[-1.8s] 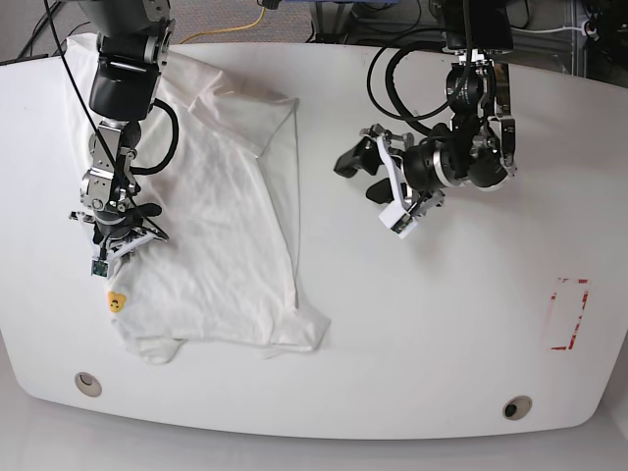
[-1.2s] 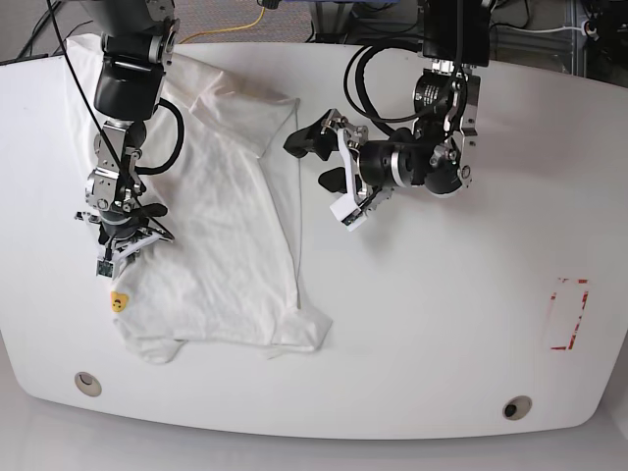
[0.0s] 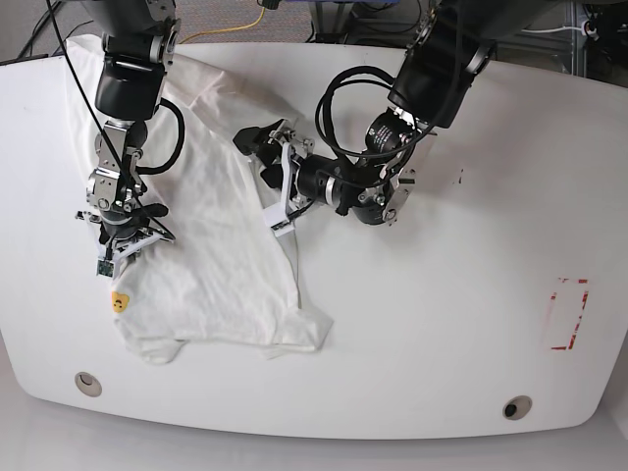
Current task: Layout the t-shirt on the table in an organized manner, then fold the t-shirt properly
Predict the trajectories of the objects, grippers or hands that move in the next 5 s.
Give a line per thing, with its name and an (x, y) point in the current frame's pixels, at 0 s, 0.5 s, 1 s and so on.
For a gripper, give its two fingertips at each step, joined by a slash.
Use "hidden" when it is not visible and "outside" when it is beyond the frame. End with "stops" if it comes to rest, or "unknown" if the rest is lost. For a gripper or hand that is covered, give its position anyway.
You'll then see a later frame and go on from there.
white printed t-shirt: (198, 210) (198, 210) (198, 210) (213, 212) (236, 210) (277, 202) (357, 193) (366, 193) (366, 193) (369, 193) (367, 210)
robot's left gripper: (266, 175)/(241, 148) (265, 163)/(255, 152) (263, 153)/(263, 152) (307, 179)/(307, 179) (355, 190)/(354, 190) (418, 202)/(418, 202) (495, 206)/(495, 206) (502, 208)/(502, 208) (501, 209)/(500, 209) (509, 209)/(508, 209) (519, 229)/(519, 229)
robot's right gripper: (131, 257)/(128, 256) (131, 257)/(128, 256) (131, 257)/(128, 256) (129, 270)/(115, 266) (163, 301)/(111, 285) (161, 332)/(111, 314) (185, 343)/(135, 332) (232, 333)/(185, 326) (256, 318)/(211, 314) (246, 314)/(236, 313) (226, 352)/(221, 352)

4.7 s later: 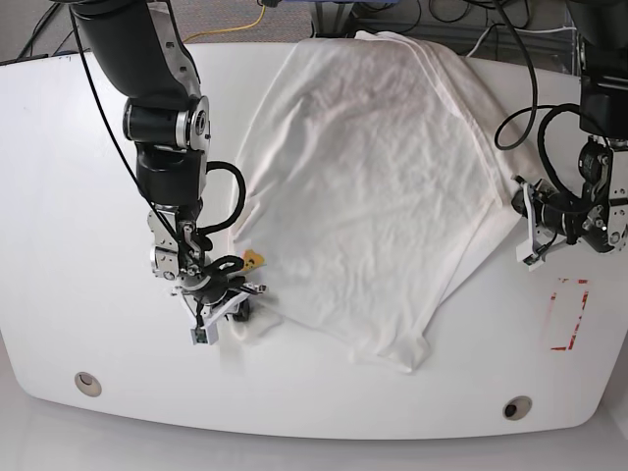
white printed t-shirt: (371, 193) (365, 221) (374, 312) (384, 402) (378, 379) (361, 278) (353, 234) (351, 227) stops
robot's left gripper: (512, 210)/(512, 209) (523, 260)/(522, 259) (545, 385)/(545, 385) outside (570, 407)/(570, 407) (520, 243)/(520, 243) (518, 196)/(517, 196) (518, 188)/(518, 187) (525, 181)/(524, 181) stops
robot's right gripper: (242, 320)/(238, 320) (211, 374)/(207, 375) (191, 442)/(185, 443) outside (146, 393)/(140, 393) (178, 279)/(173, 279) (198, 238)/(158, 243) (181, 220)/(121, 227) (172, 287)/(114, 287) (221, 306)/(171, 304) (247, 279)/(200, 280)

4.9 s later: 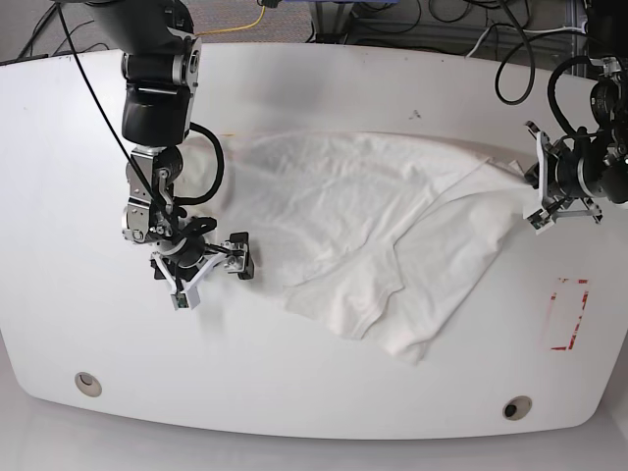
white printed t-shirt: (350, 226) (350, 226) (350, 226) (350, 226) (350, 226) (349, 230) (341, 252) (346, 288) (398, 385) (394, 417) (339, 429)
robot's left gripper: (525, 183)/(525, 183) (525, 184)/(525, 184) (525, 184)/(525, 184) (525, 184)/(524, 184) (524, 184)/(524, 184) (525, 184)/(524, 184) (526, 191)/(525, 191) (545, 309)/(544, 308) outside outside outside
robot's right gripper: (247, 281)/(200, 282) (263, 267)/(218, 275) (262, 262)/(233, 269) (257, 273)/(236, 278) (266, 280)/(245, 286) (260, 281)/(254, 282) (250, 312)/(248, 313) (219, 396)/(217, 397) outside outside outside

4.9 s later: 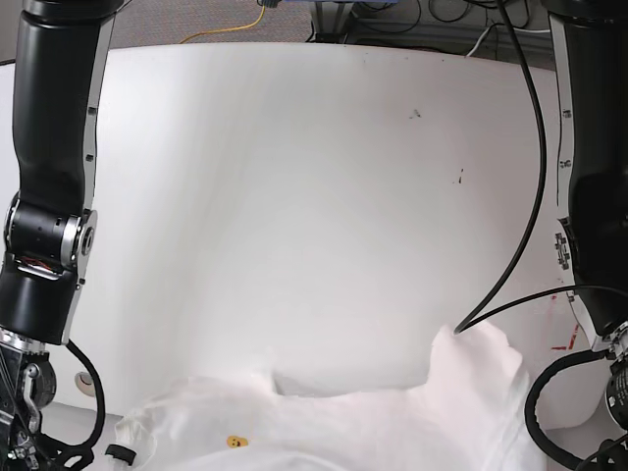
white printed t-shirt: (343, 432) (321, 419) (316, 348) (338, 306) (343, 299) (343, 299) (343, 299) (343, 299) (343, 299) (343, 299) (330, 302)
robot's left gripper: outside outside outside (479, 378)/(479, 378) (467, 283)/(467, 282) (526, 264)/(491, 247) (520, 219)/(491, 217) (492, 219)/(468, 221) (472, 239)/(452, 244) (460, 240)/(454, 242) (458, 245)/(457, 245)
robot's right gripper: outside outside (105, 429)/(103, 429) (134, 334)/(132, 335) (147, 317)/(145, 318) (149, 317)/(147, 318) (156, 316)/(155, 317) stops

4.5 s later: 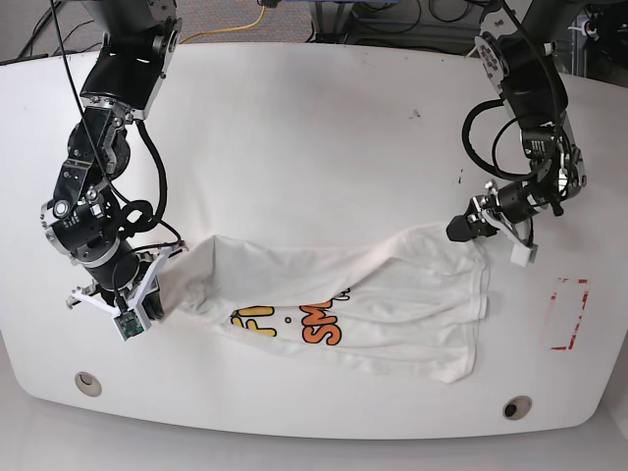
white printed t-shirt: (343, 299) (330, 302) (317, 306) (309, 319) (323, 371) (339, 402) (359, 402) (351, 391) (319, 384) (318, 381) (306, 322)
robot's left gripper: (460, 240)/(454, 242) (458, 245)/(457, 245) (488, 302)/(487, 302) (511, 398)/(509, 398) outside outside outside outside outside outside (542, 427)/(541, 426)
robot's right gripper: (156, 317)/(154, 318) (156, 317)/(154, 318) (153, 327)/(151, 328) (136, 376)/(134, 377) (106, 451)/(104, 451) outside outside outside outside outside (80, 371)/(78, 371)

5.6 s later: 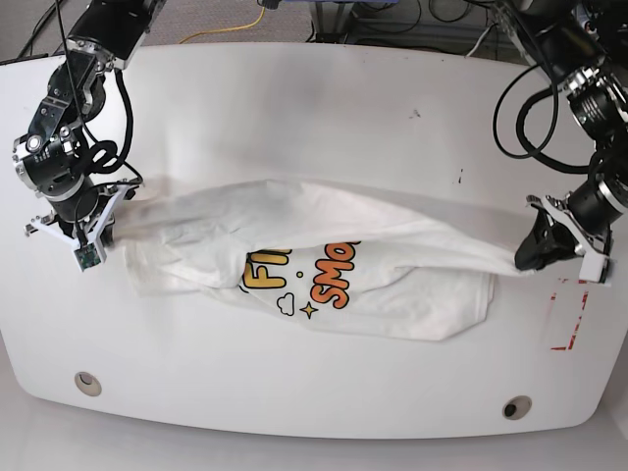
white printed t-shirt: (310, 255) (324, 240) (339, 218) (340, 199) (342, 179) (343, 160) (345, 157) (344, 159) (342, 163) (340, 167) (339, 169)
robot's left gripper: (524, 278)/(523, 278) (528, 193)/(527, 192) (547, 153)/(546, 152) (573, 135)/(572, 134) (574, 115)/(573, 115) (566, 106)/(564, 106) (576, 100)/(558, 92) (591, 99)/(559, 84) (610, 148)/(577, 133) (596, 220)/(561, 204) (584, 245)/(548, 232)
robot's right gripper: (104, 249)/(103, 250) (131, 173)/(130, 174) (137, 143)/(135, 144) (118, 132)/(117, 132) (136, 105)/(134, 106) (140, 97)/(124, 103) (157, 84)/(107, 105) (159, 94)/(109, 115) (140, 145)/(89, 166) (128, 151)/(77, 173) (128, 178)/(75, 196)

